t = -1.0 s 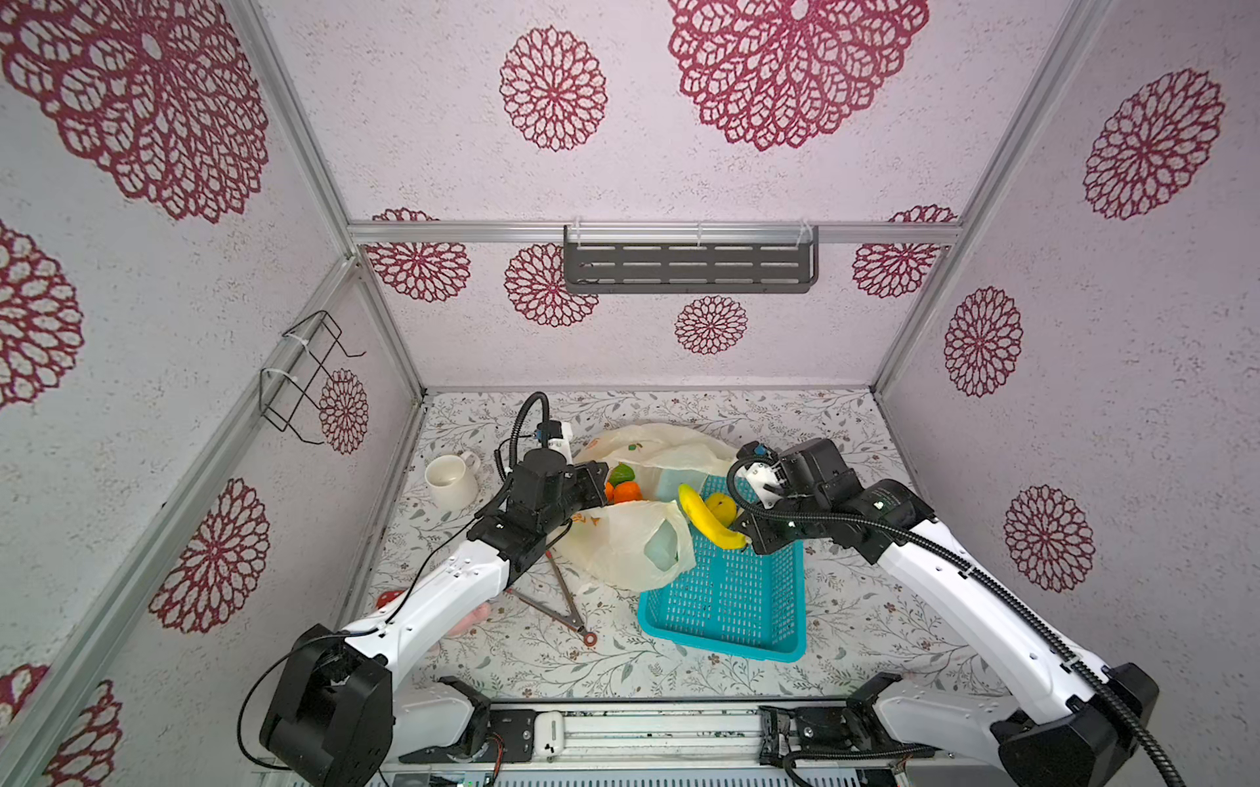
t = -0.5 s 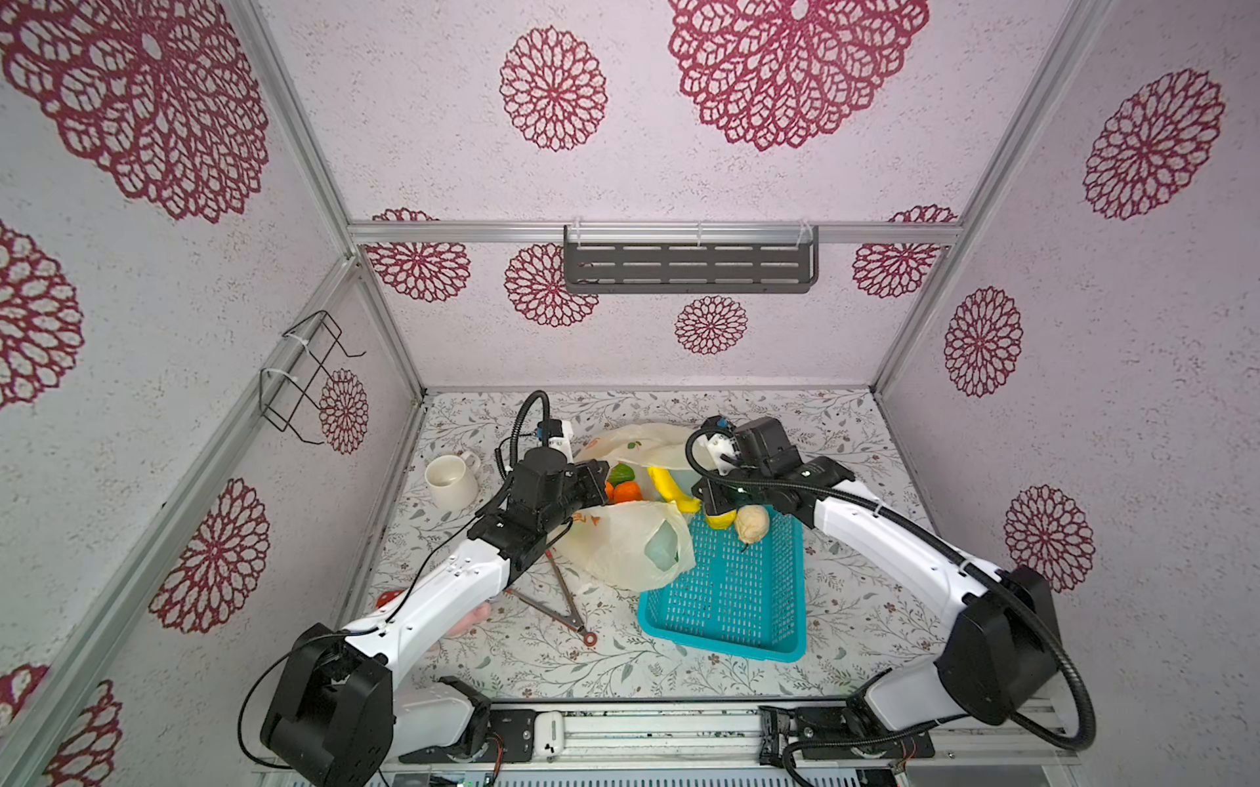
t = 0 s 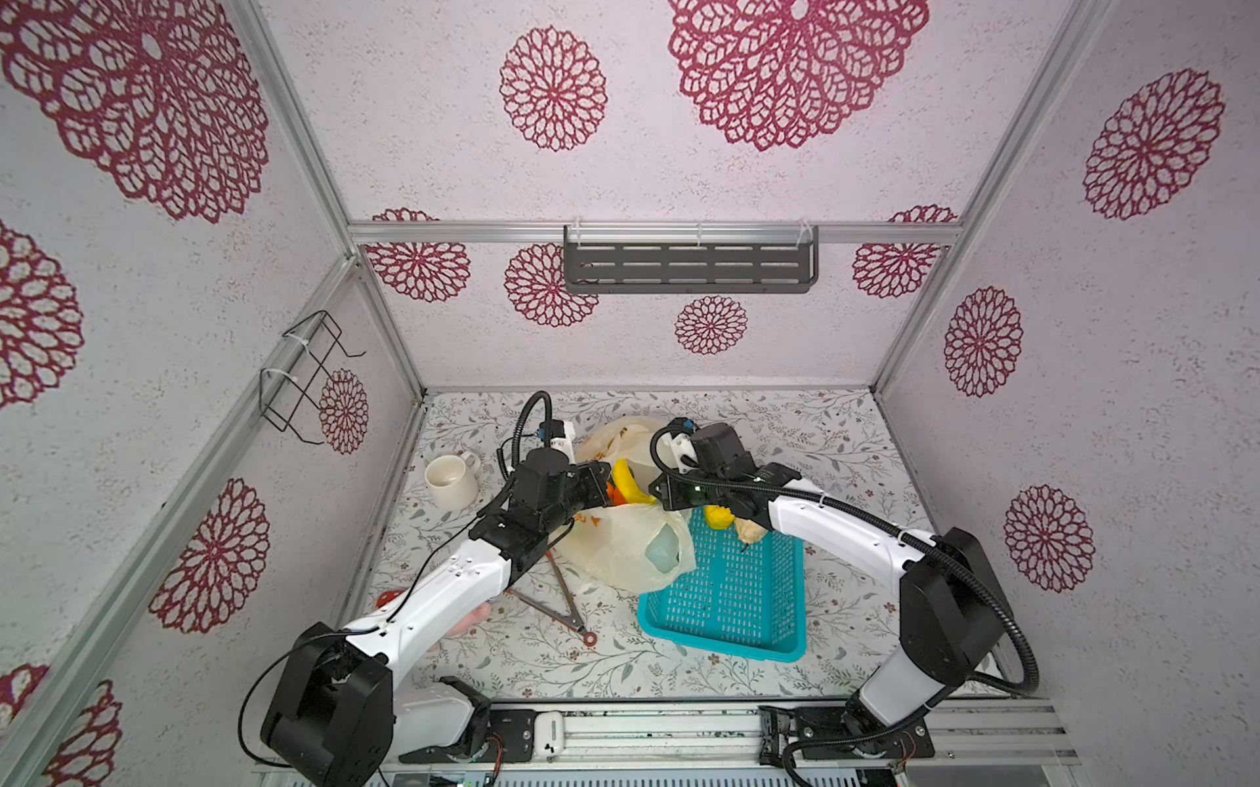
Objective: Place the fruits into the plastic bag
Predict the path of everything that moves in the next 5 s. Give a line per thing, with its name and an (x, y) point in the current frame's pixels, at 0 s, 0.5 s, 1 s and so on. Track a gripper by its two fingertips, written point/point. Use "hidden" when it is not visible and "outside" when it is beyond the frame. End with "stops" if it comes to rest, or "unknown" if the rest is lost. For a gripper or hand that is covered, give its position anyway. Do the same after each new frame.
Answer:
beige pear: (750, 525) (750, 525) (750, 525) (750, 525) (750, 525) (742, 522) (685, 504) (650, 478) stops
robot's right gripper: (650, 488)/(655, 488) (679, 481)/(700, 480) (743, 509)/(777, 519) (737, 518)/(771, 526) (738, 521)/(763, 527) (737, 523)/(762, 527) (676, 515)/(697, 514) (640, 485)/(664, 484) (647, 494)/(679, 493) (701, 498)/(735, 500) (708, 507)/(743, 512)

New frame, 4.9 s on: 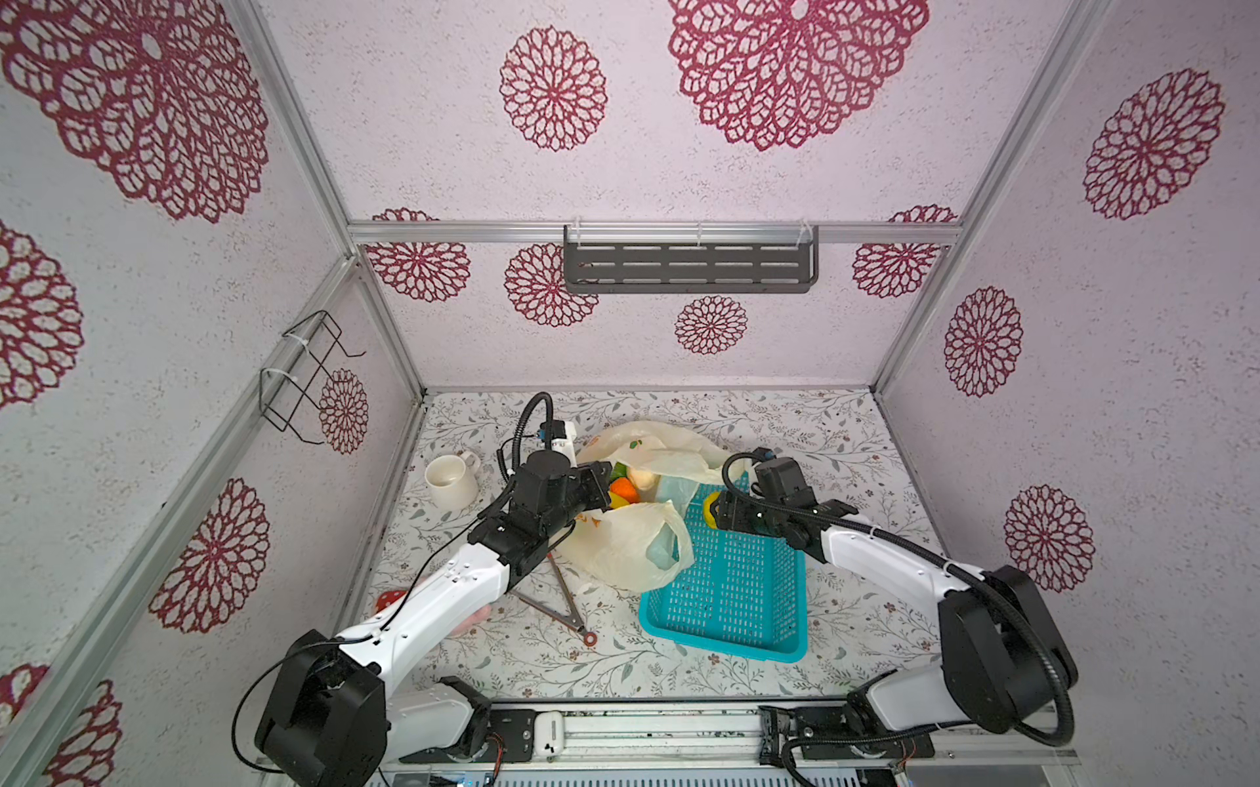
round yellow fruit: (717, 512) (719, 514) (719, 518) (683, 510) (649, 497) (641, 491) stops
robot's left gripper: (609, 467)/(610, 466) (608, 466)/(609, 466) (607, 466)/(608, 466) (608, 466)/(609, 466) (605, 467)/(606, 467) (604, 467)/(605, 466) (620, 462)/(622, 462) (584, 433)/(631, 429) (425, 500)/(476, 476) (411, 522)/(457, 498) (421, 496)/(469, 479)
robot's right gripper: (712, 508)/(746, 514) (706, 504)/(739, 509) (720, 513)/(744, 517) (674, 525)/(694, 523) (630, 487)/(652, 483) (636, 482)/(668, 477) (678, 453)/(713, 451) (803, 474)/(847, 492) (835, 536)/(890, 554) (827, 502)/(880, 515) (822, 496)/(873, 506)

